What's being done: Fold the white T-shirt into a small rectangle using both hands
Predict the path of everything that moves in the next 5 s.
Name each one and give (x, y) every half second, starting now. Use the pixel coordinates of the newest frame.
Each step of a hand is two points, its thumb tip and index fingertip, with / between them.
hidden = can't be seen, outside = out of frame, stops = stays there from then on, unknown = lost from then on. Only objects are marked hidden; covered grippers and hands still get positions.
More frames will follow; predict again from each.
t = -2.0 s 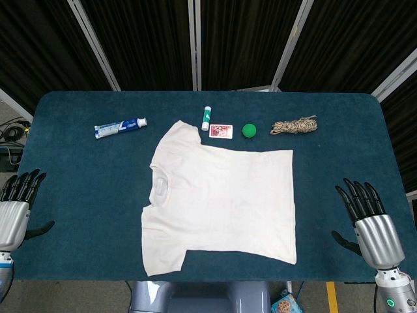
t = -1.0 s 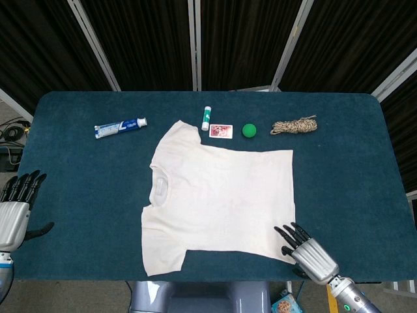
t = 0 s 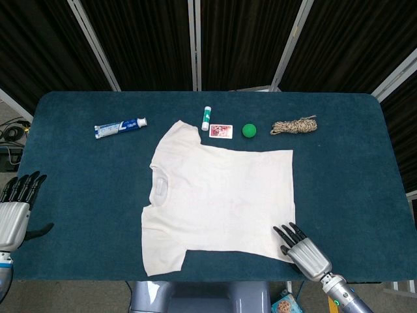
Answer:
left robot hand: (53, 224)/(47, 175) (56, 225)/(52, 177) (79, 233)/(82, 192) (118, 249)/(127, 234) (136, 257)/(144, 245) (141, 258)/(150, 246) (146, 257)/(155, 247) (147, 257)/(154, 249) (147, 258)/(154, 251) (143, 262)/(150, 255) (138, 272)/(145, 267)
right robot hand: (291, 263)/(285, 254) (291, 260)/(287, 254) (291, 259)/(287, 254) (291, 259)/(287, 254) (291, 259)/(287, 254) (291, 259)/(287, 254) (291, 258)/(287, 254) (291, 258)/(287, 254) (291, 259)/(287, 254) (289, 263)/(285, 259) (288, 273)/(283, 269)

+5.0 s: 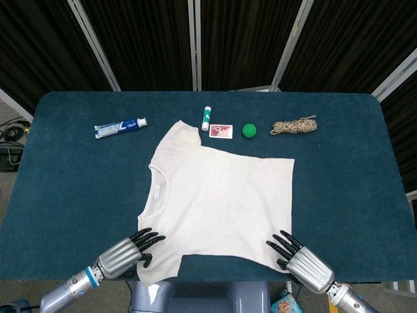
white T-shirt: (214, 205) (212, 212) (211, 219) (209, 226) (208, 230) (208, 230) (208, 224) (210, 211) (209, 204) (210, 201) (210, 198)
left robot hand: (138, 272)/(145, 267) (134, 282)/(140, 277) (129, 291)/(136, 286) (126, 298)/(132, 293) (124, 303)/(131, 298) (125, 296)/(132, 291) (129, 270)/(136, 264) (135, 236)/(142, 228) (142, 212)/(148, 203) (147, 196)/(152, 187) (148, 184)/(152, 175)
right robot hand: (288, 273)/(283, 269) (287, 282)/(282, 276) (286, 289)/(283, 284) (288, 296)/(284, 292) (289, 301)/(285, 297) (290, 297)/(287, 292) (292, 274)/(288, 268) (293, 239)/(290, 233) (291, 216)/(289, 211) (290, 203)/(289, 197) (289, 195)/(287, 190)

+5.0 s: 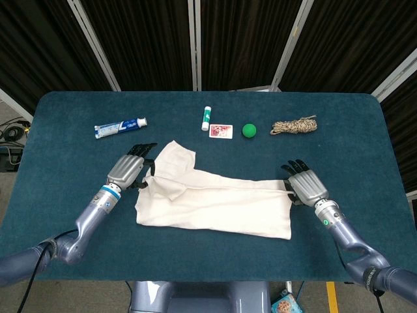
left robot hand: (148, 184)/(152, 175) (150, 179)/(154, 171) (149, 174)/(154, 166) (151, 173)/(155, 164) (152, 173)/(156, 164) (151, 175)/(155, 155) (144, 179)/(149, 138) (129, 185)/(136, 144) (142, 179)/(151, 138) (154, 165)/(162, 129) (166, 157)/(172, 135)
right robot hand: (289, 195)/(287, 190) (287, 189)/(286, 185) (289, 186)/(287, 181) (290, 187)/(288, 179) (293, 192)/(285, 167) (300, 200)/(289, 161) (312, 211)/(302, 169) (317, 220)/(312, 174) (322, 224)/(322, 178) (328, 221)/(331, 175) (334, 218)/(338, 173)

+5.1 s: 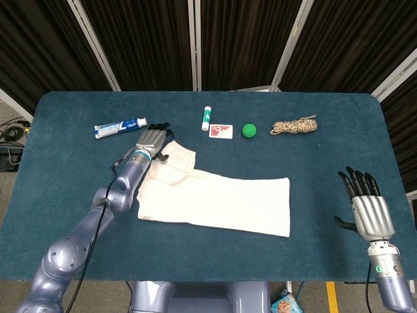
left robot hand: (168, 156)/(174, 138) (174, 158)/(179, 142) (174, 159)/(178, 147) (173, 158)/(176, 151) (172, 157)/(174, 154) (171, 156)/(172, 153) (170, 160)/(171, 157) (164, 168)/(165, 165) (160, 176)/(162, 173) (158, 184)/(162, 176) (149, 201)/(163, 176)

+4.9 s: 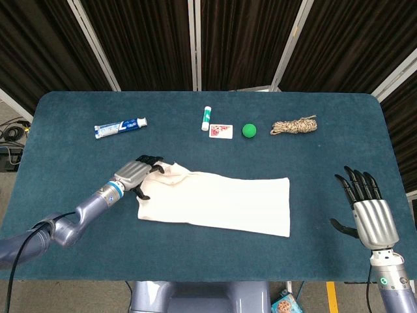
left robot hand: (149, 198)/(164, 173) (147, 213)/(162, 190) (142, 221)/(160, 199) (148, 209)/(162, 184) (173, 210)/(186, 186) (173, 224)/(188, 201) (159, 222)/(173, 195) (121, 188)/(130, 143) (70, 197)/(62, 149) (65, 196)/(57, 147) (66, 196)/(59, 148)
right robot hand: (330, 219)/(335, 175) (329, 221)/(334, 176) (330, 221)/(335, 176) (331, 221)/(336, 176) (334, 220)/(340, 174) (333, 220)/(339, 174) (332, 220)/(338, 175) (328, 222)/(331, 179) (313, 229)/(302, 190) (297, 228)/(272, 198) (291, 218)/(268, 194)

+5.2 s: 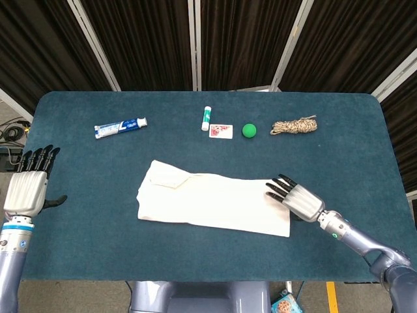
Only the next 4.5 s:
white T-shirt: (212, 199) (211, 199) (210, 199) (210, 199) (212, 199) (221, 199) (253, 203) (257, 204) (243, 203) (238, 202)
left robot hand: (66, 196)/(60, 148) (69, 197)/(63, 150) (70, 198)/(65, 151) (71, 199)/(66, 152) (71, 199)/(67, 152) (72, 200)/(67, 153) (72, 201)/(68, 154) (72, 202)/(68, 153) (70, 200)/(64, 152) (69, 200)/(62, 151)
right robot hand: (289, 215)/(267, 193) (283, 211)/(259, 190) (281, 206)/(262, 187) (279, 203)/(273, 199) (284, 204)/(278, 201) (298, 204)/(293, 202) (332, 207)/(327, 203) (328, 206)/(323, 203) (288, 201)/(283, 196) (274, 196)/(269, 190)

